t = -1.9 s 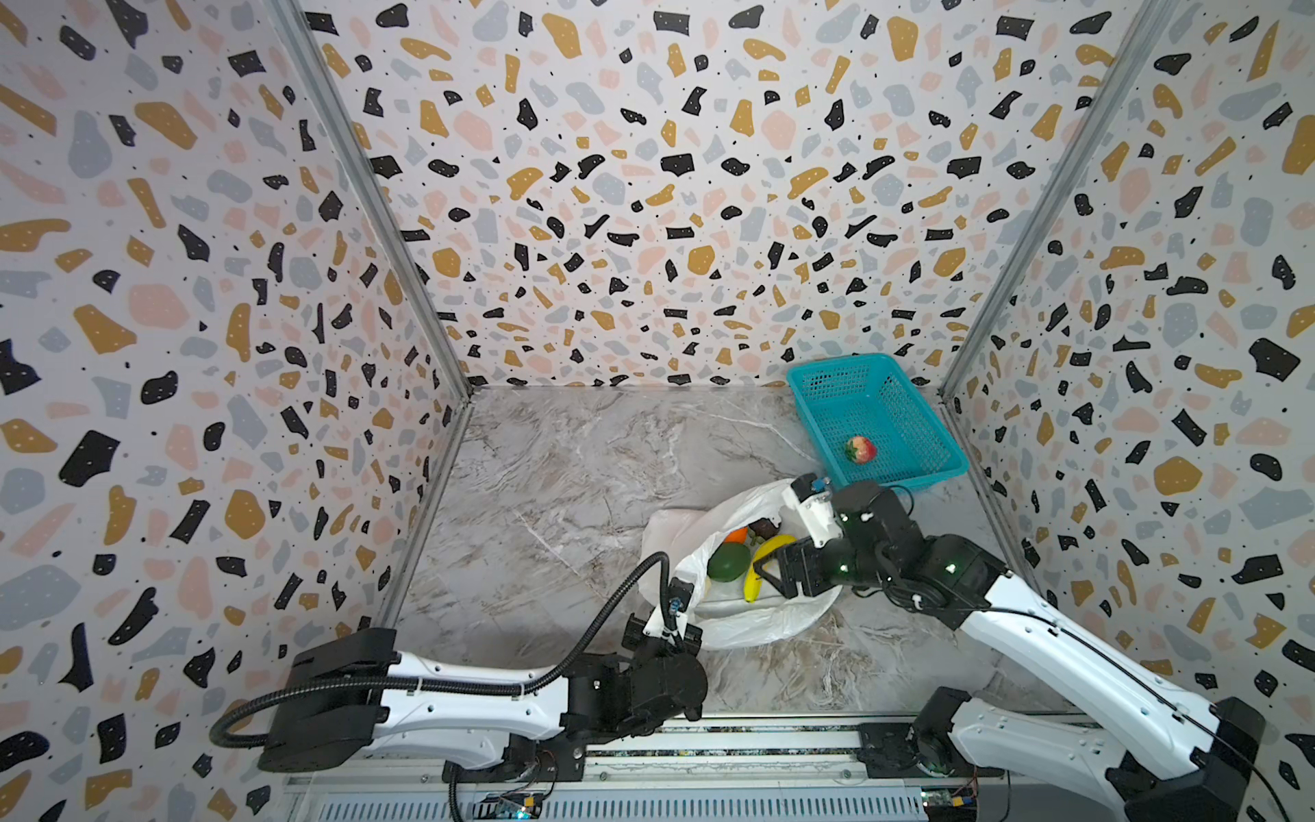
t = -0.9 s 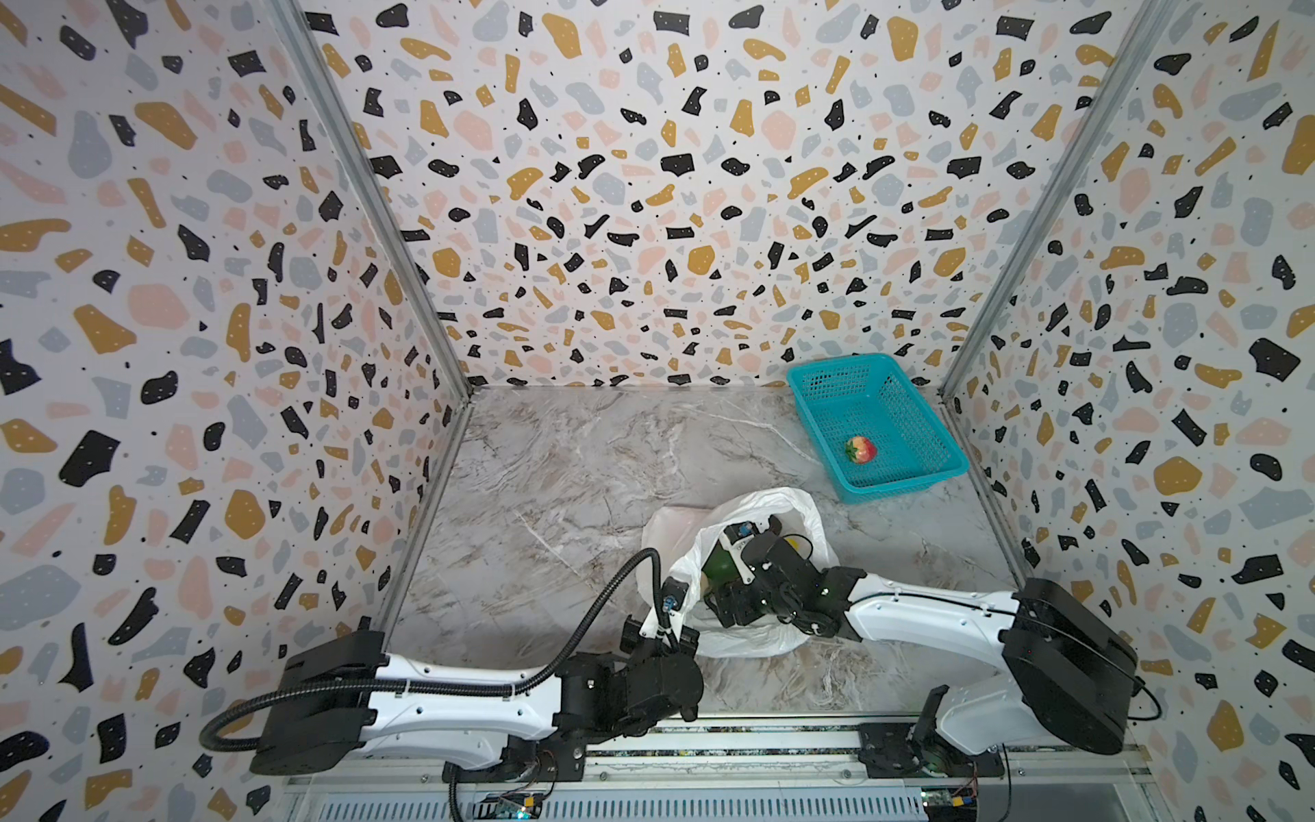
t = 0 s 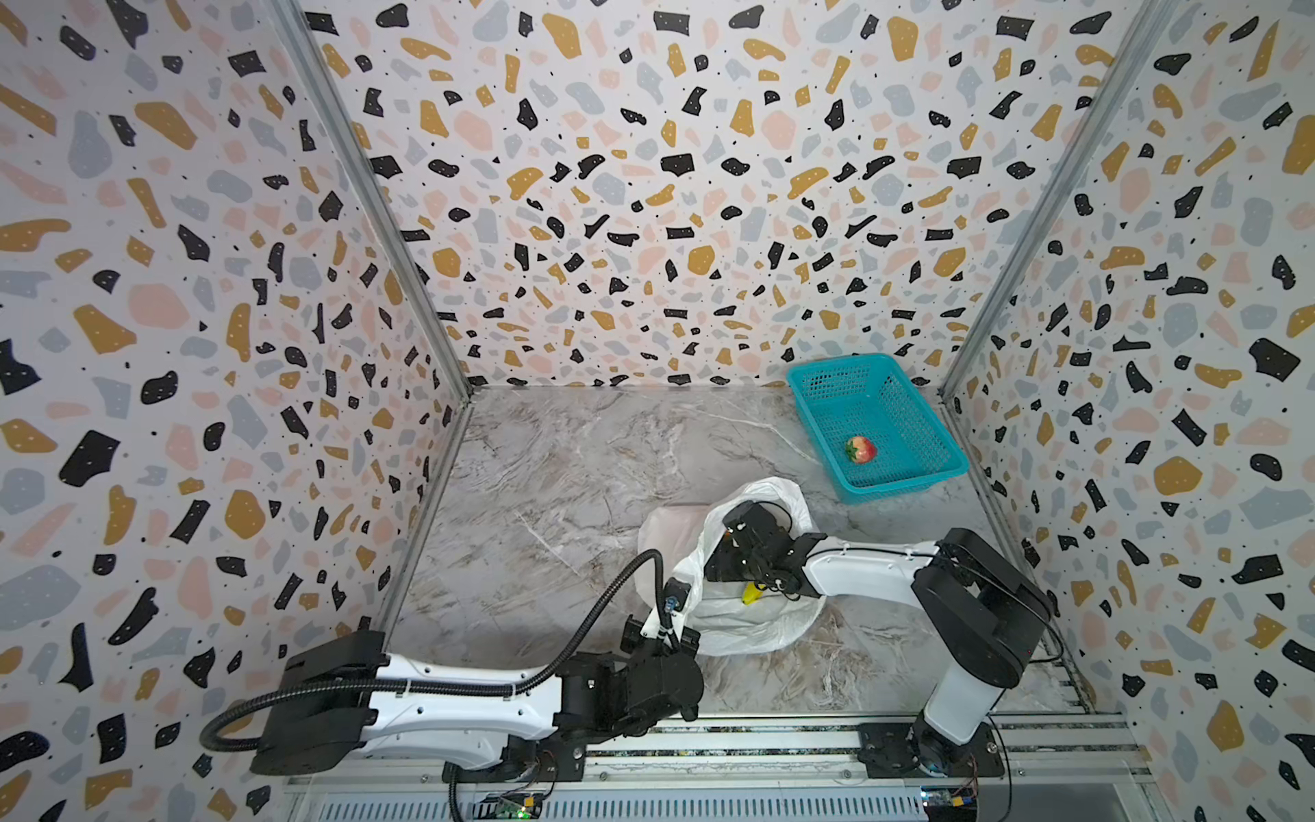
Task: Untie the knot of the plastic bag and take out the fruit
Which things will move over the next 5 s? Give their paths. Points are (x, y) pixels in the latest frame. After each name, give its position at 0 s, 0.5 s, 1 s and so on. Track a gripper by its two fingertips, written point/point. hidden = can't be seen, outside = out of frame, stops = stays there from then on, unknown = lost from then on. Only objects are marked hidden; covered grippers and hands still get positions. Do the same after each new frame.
dark green avocado: (723, 559) (735, 574) (758, 556) (818, 465) (856, 442) (866, 443) (867, 455) (871, 470) stops
right gripper: (717, 545)/(709, 575) (725, 559)/(722, 591) (745, 543)/(746, 575) (801, 457)/(805, 486) (842, 431)/(842, 456) (856, 429)/(853, 456) (854, 426)/(852, 453) (846, 428)/(851, 452) (810, 475)/(828, 503) (745, 577)/(773, 606) (713, 597)/(738, 622)

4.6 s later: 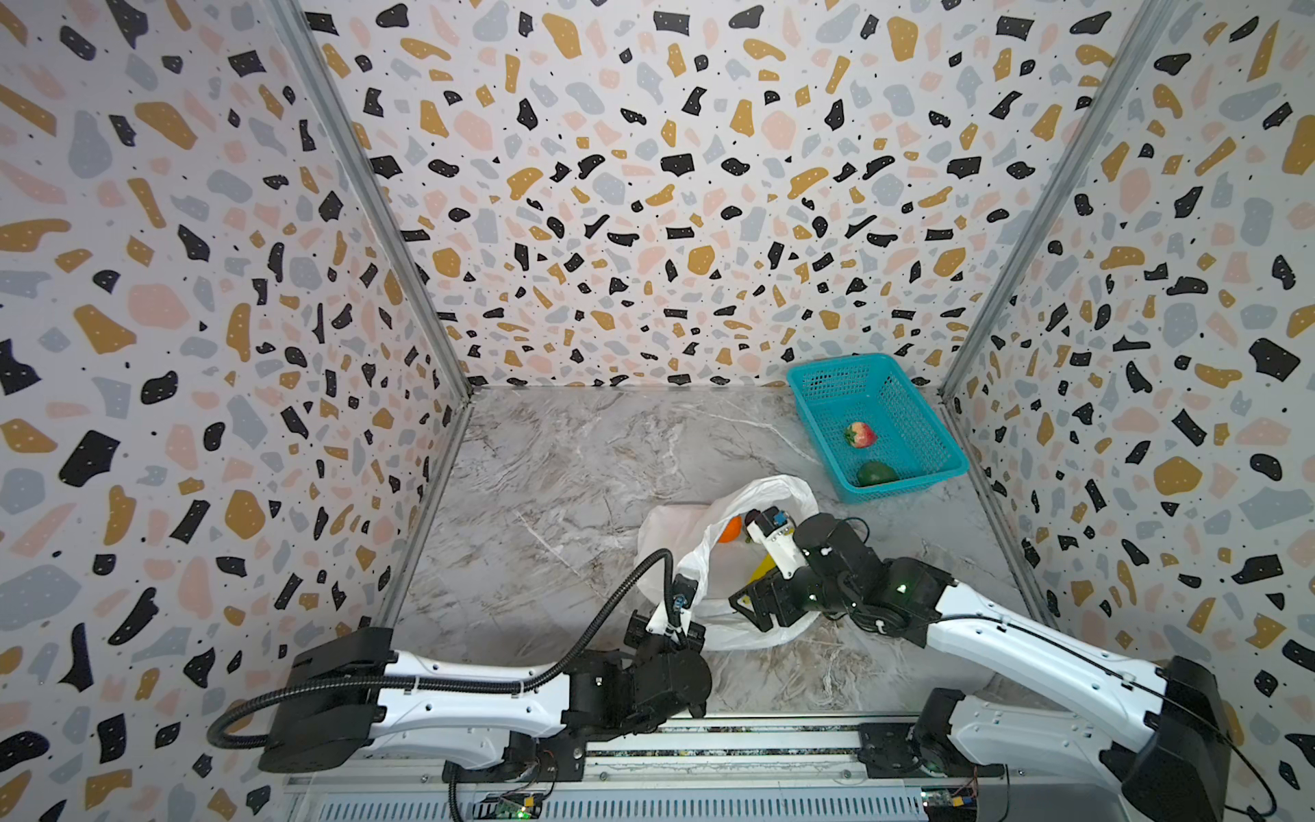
beige round fruit: hidden hidden hidden hidden hidden (734, 565) (803, 476) (849, 438) stops
right gripper: (732, 600)/(762, 629) (709, 596)/(732, 621) (694, 580)/(697, 610) (694, 576)/(697, 605) (700, 573)/(708, 602) (714, 573)/(738, 600) (786, 481)/(811, 510) (835, 435)/(849, 459) stops

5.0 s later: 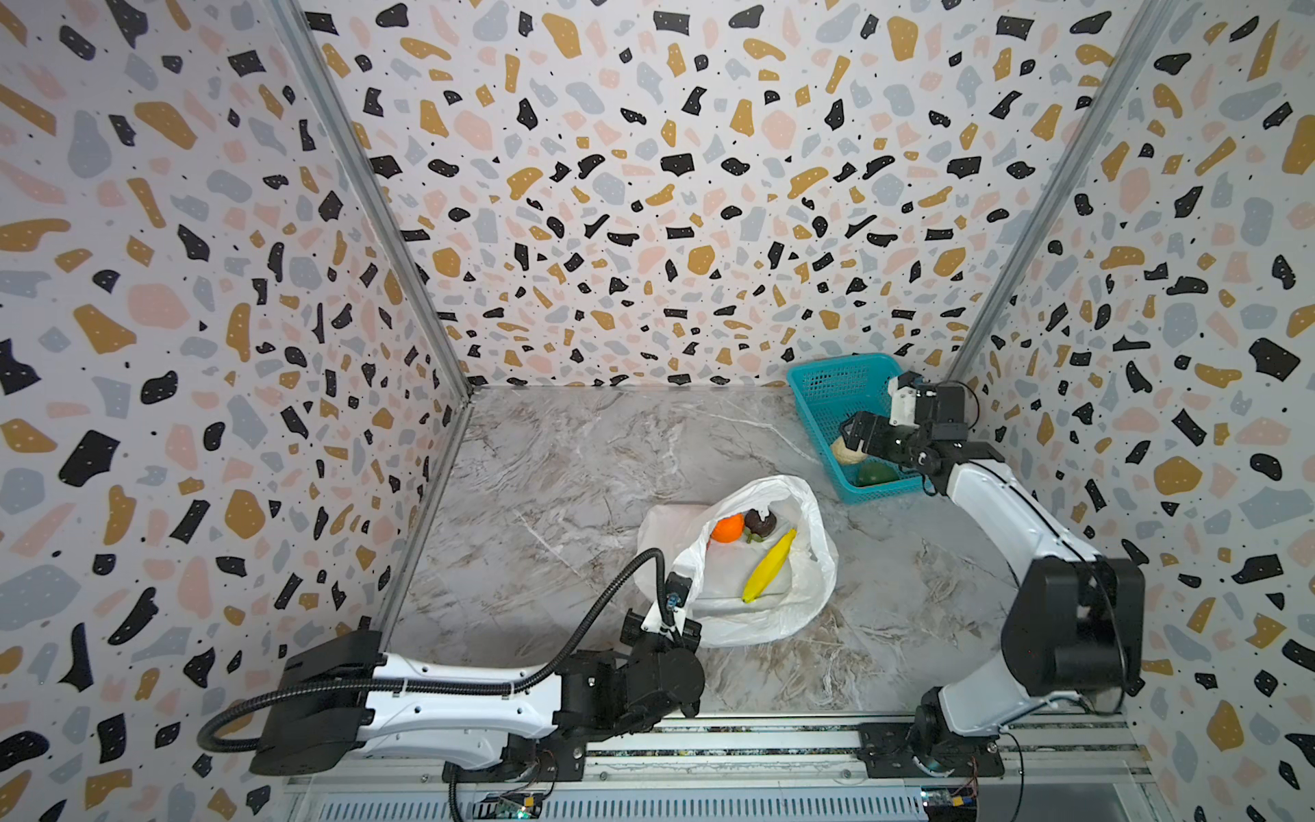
red apple: hidden hidden hidden hidden hidden hidden hidden hidden (715, 528) (718, 551) (736, 551)
right gripper: (840, 427)/(857, 452) (799, 494)/(828, 526) (740, 585)/(774, 616) (728, 607)/(756, 636) (711, 594)/(726, 621) (702, 568)/(707, 596) (698, 538)/(700, 569) (693, 531)/(697, 560) (699, 533)/(701, 564) (704, 560)/(721, 591) (720, 562)/(745, 593)

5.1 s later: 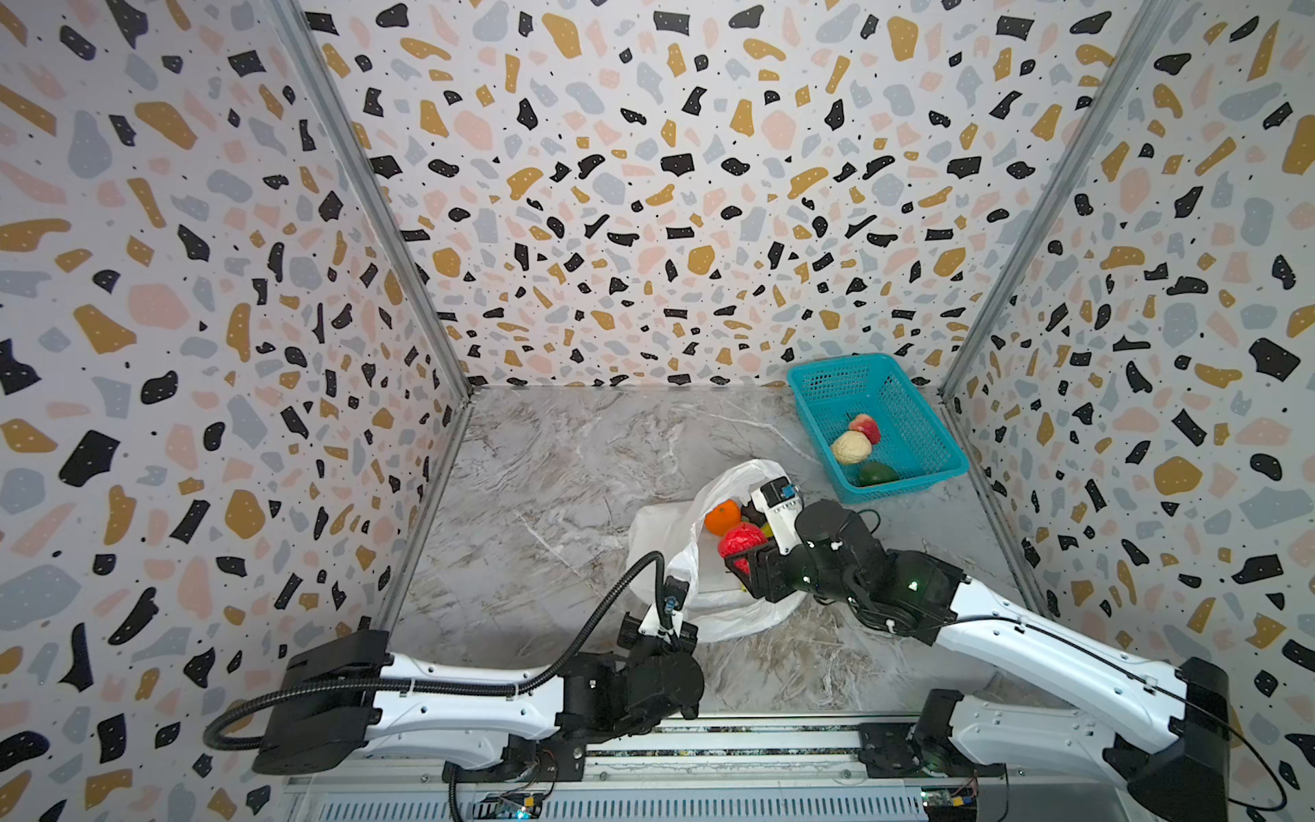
red apple: (742, 549) (808, 469) (884, 436) (887, 437) (893, 443) hidden hidden (896, 446) stops
small red strawberry: (863, 427) hidden (863, 427) (860, 424) (842, 410) stops
right gripper: (725, 559)/(752, 590) (789, 479)/(812, 508) (867, 438)/(881, 462) (872, 424)/(881, 446) (874, 419)/(881, 440) (838, 453)/(855, 477) (790, 496)/(818, 525) (733, 566)/(765, 593) (718, 583)/(737, 607) (731, 543)/(739, 568) (732, 539)/(738, 563)

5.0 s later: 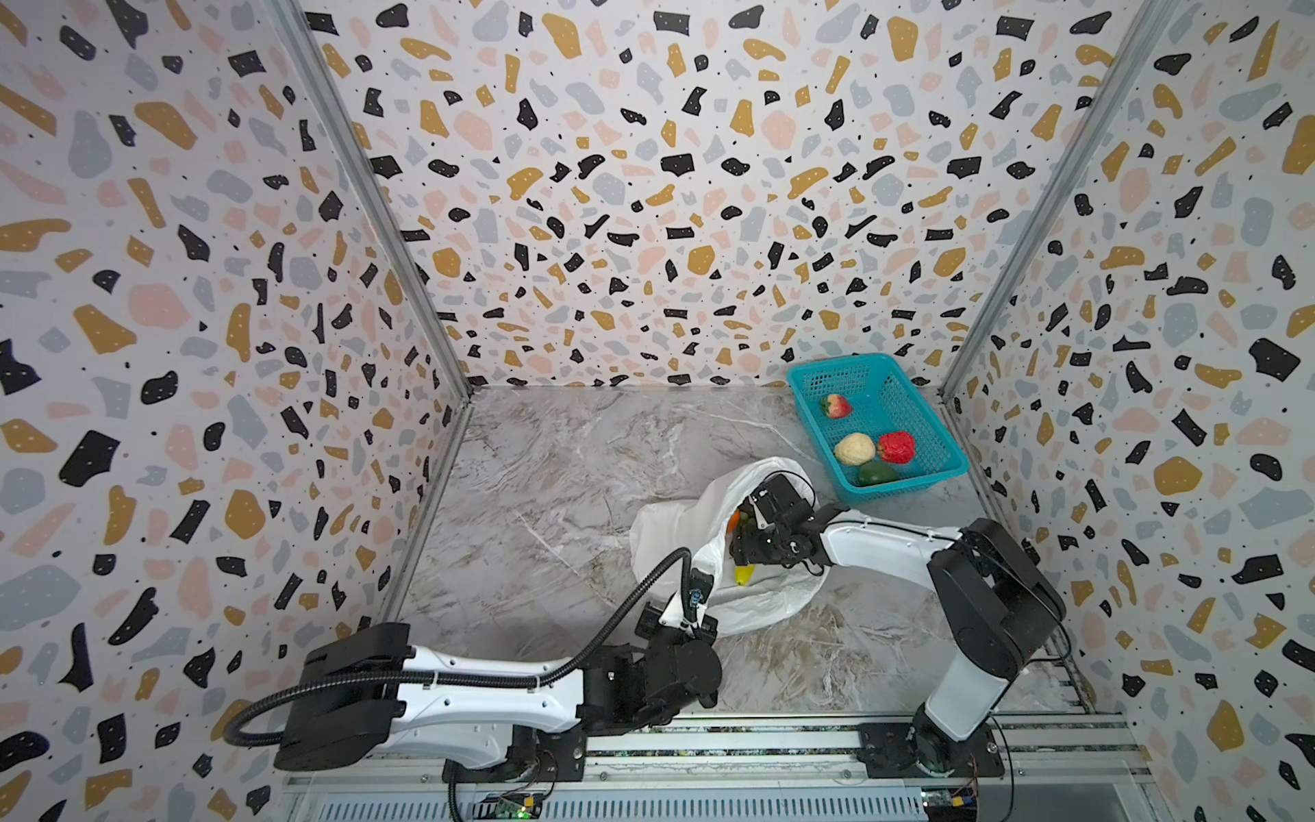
yellow banana: (750, 547) (748, 545) (743, 550) (745, 553) (780, 528) (851, 455) (886, 417) (851, 417) (855, 432) stops
right gripper: (732, 538)/(738, 563) (738, 538)/(740, 565) (732, 549)/(747, 572) (732, 556)/(757, 576) (766, 534)/(794, 553) (837, 458)/(860, 480) (869, 417)/(886, 436) (840, 406)/(853, 421) (840, 401)/(853, 421) (828, 435)/(845, 459) (768, 506)/(799, 537)

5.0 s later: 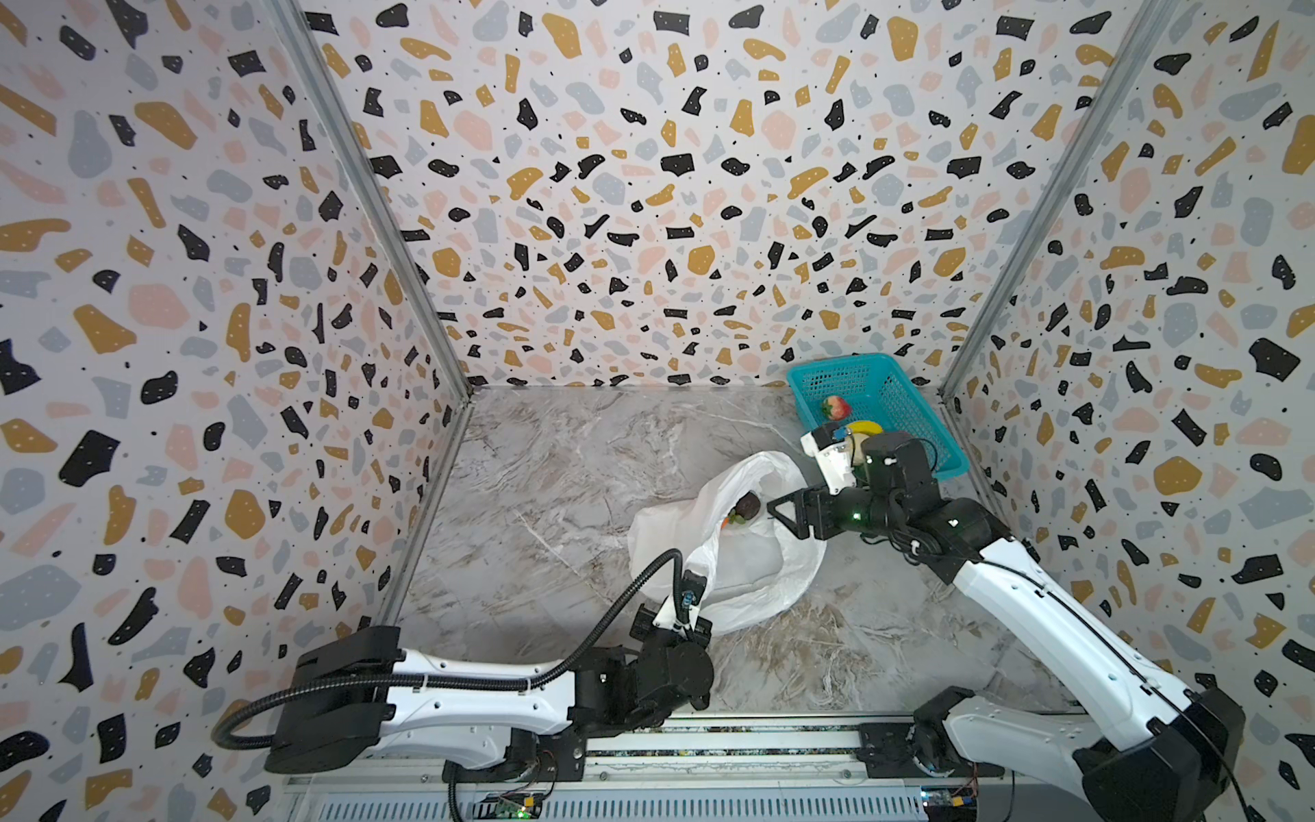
orange fruit: hidden hidden hidden hidden hidden hidden hidden (736, 551) (775, 499) (818, 453) (849, 427)
right gripper: (768, 506)/(799, 536) (726, 562)/(752, 590) (721, 569)/(734, 596) (727, 526)/(731, 553) (727, 513)/(727, 539) (723, 507)/(723, 534) (723, 518)/(723, 545) (723, 555)/(744, 582) (764, 503)/(789, 531) (807, 455)/(829, 482) (838, 427)/(855, 450)

